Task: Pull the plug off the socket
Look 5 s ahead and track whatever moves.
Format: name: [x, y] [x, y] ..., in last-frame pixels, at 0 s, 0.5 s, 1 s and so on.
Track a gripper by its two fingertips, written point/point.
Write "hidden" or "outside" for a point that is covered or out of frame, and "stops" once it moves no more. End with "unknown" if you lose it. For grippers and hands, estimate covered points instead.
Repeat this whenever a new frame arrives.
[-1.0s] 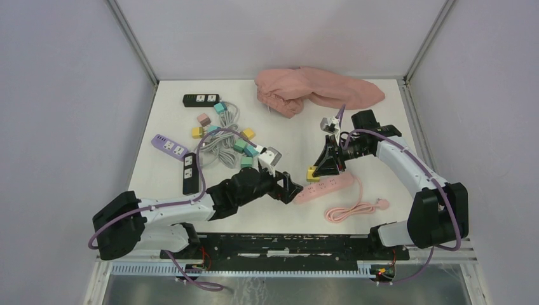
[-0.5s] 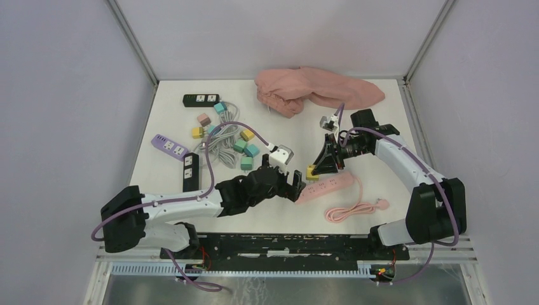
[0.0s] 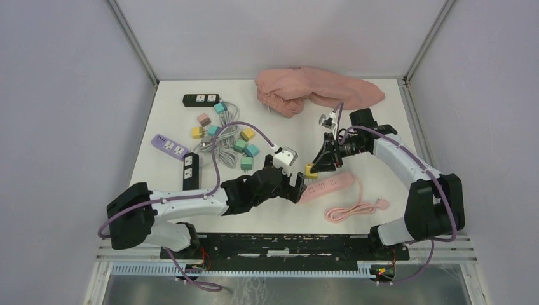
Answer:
yellow plug adapter: [311, 171] [310, 170] hidden hidden hidden hidden hidden hidden hidden hidden [240, 152]
robot's left gripper: [285, 173]/[305, 186] [294, 170]/[315, 180] [298, 167]/[316, 173] [303, 168]/[314, 172] [281, 171]/[292, 173] [243, 161]/[254, 160] [236, 157]/[246, 154] [233, 156]/[250, 152] [232, 152]/[253, 147] [235, 145]/[255, 142] [229, 132]/[249, 133]
robot's right gripper: [310, 170]/[311, 166] [308, 166]/[309, 165] [307, 165]/[309, 164] [307, 166]/[309, 164] [309, 173]/[314, 163] [310, 174]/[315, 165] [310, 174]/[315, 165] [311, 174]/[316, 164] [312, 173]/[317, 163] [320, 160]/[328, 147] [333, 134]/[349, 114]

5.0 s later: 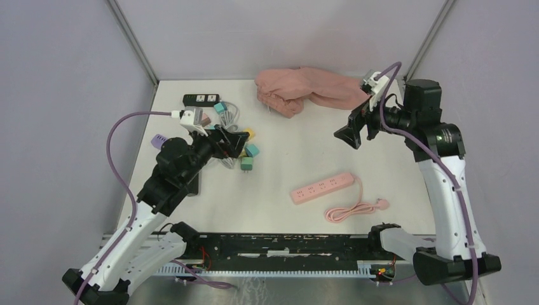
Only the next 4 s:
robot's right gripper: [335, 132]/[352, 112] [339, 126]/[358, 106] [341, 129]/[362, 108] stops

